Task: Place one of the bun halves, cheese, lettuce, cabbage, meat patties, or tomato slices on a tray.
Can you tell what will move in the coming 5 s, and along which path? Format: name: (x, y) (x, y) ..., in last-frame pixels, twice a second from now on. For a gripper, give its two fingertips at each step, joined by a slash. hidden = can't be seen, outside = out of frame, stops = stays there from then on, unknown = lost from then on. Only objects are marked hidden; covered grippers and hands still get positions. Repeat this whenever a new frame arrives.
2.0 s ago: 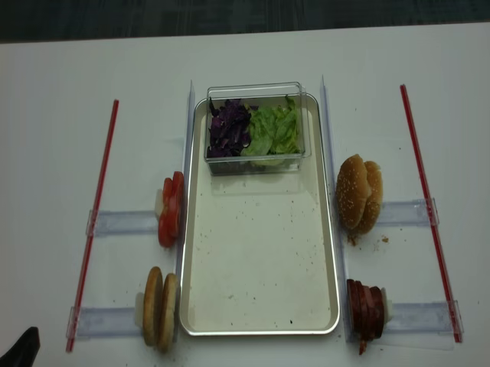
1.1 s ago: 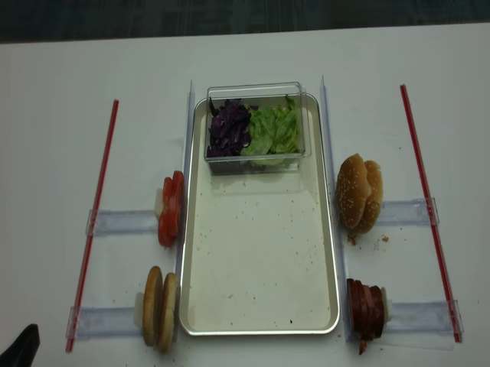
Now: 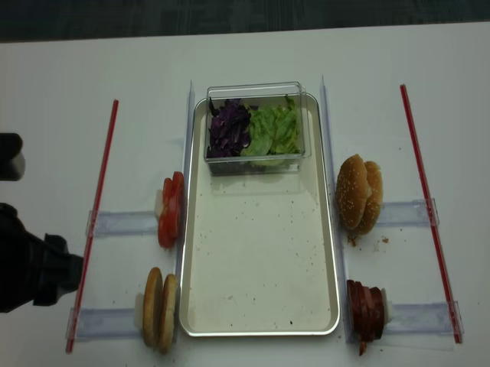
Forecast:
black robot gripper: (61, 294)/(9, 309) (93, 297)/(48, 297) (103, 297)/(60, 298) (112, 294)/(69, 300) (126, 291)/(83, 297) (158, 312)/(113, 314) (175, 338)/(130, 335) (182, 348)/(138, 344) (197, 321)/(160, 323) (194, 311)/(159, 309) (191, 312)/(158, 308)

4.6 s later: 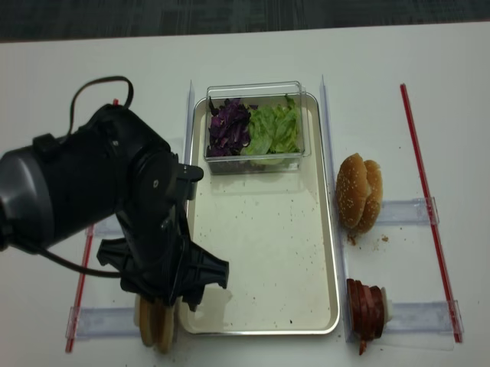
bun half with pale cut face: (168, 313) (168, 313) (168, 313) (167, 313) (166, 313) (165, 313) (165, 309) (166, 304) (182, 280) (202, 252) (208, 254)
golden brown bun half: (149, 307) (149, 307) (150, 307) (150, 307) (150, 307) (151, 306) (152, 305) (154, 305) (161, 305) (170, 305) (170, 305)
black robot gripper: (193, 310)/(158, 307) (191, 313)/(158, 308) (188, 315)/(157, 309) (184, 315)/(157, 309) (179, 312)/(158, 308) (173, 310)/(159, 308) (172, 305)/(160, 303) (173, 298)/(161, 296) (188, 275)/(176, 273) (207, 249)/(195, 246) (212, 252)/(200, 248)

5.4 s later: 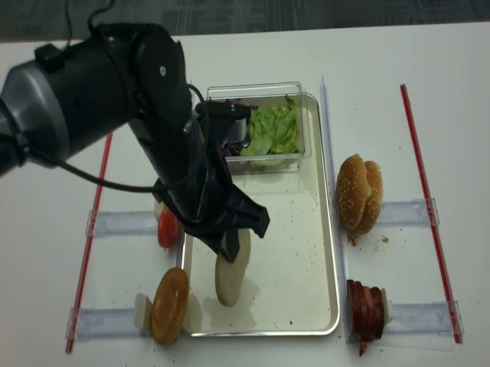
bun half with pale cut face: (233, 264) (253, 209) (256, 217) (254, 249) (260, 255) (258, 251) (256, 247) (254, 243) (253, 244) stops
black robot gripper: (234, 261)/(222, 256) (249, 204)/(237, 202) (251, 211)/(240, 209) (249, 242)/(237, 239) (254, 250)/(243, 246) (252, 246)/(241, 243) (251, 241)/(239, 239) (249, 237)/(237, 236) (248, 238)/(236, 236) stops

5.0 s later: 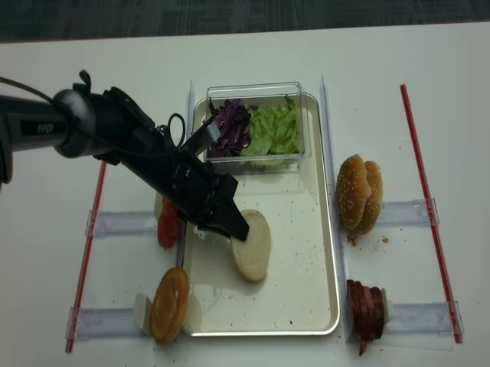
bun half with pale cut face: (250, 245) (252, 243) (251, 242) (249, 244) (248, 246) (249, 247) (255, 246) (257, 248) stops
black robot gripper: (245, 240)/(234, 238) (247, 238)/(235, 236) (247, 237)/(235, 236) (251, 235)/(233, 237) (255, 234)/(230, 239) (257, 230)/(231, 237) (256, 216)/(230, 224) (250, 203)/(222, 209) (243, 190)/(214, 194) (196, 197)/(160, 193) (163, 201)/(123, 189)

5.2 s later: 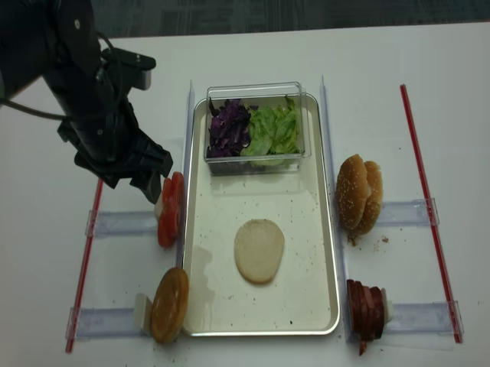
black robot gripper: (155, 202)/(113, 187) (136, 197)/(95, 182) (115, 192)/(72, 180) (89, 185)/(44, 181) (76, 169)/(32, 168) (64, 152)/(21, 154) (52, 134)/(10, 140) (46, 200)/(4, 206) (44, 274)/(0, 281) (52, 330)/(0, 341) (49, 344)/(0, 351)

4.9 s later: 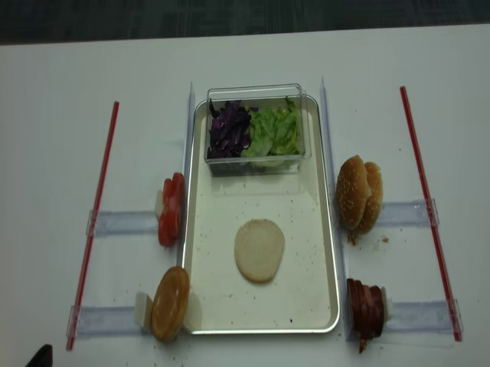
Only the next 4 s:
black robot gripper: (49, 346)/(0, 353) (51, 333)/(0, 341) (52, 333)/(0, 340) (50, 334)/(0, 341) (50, 334)/(0, 342) (49, 333)/(0, 341) stops

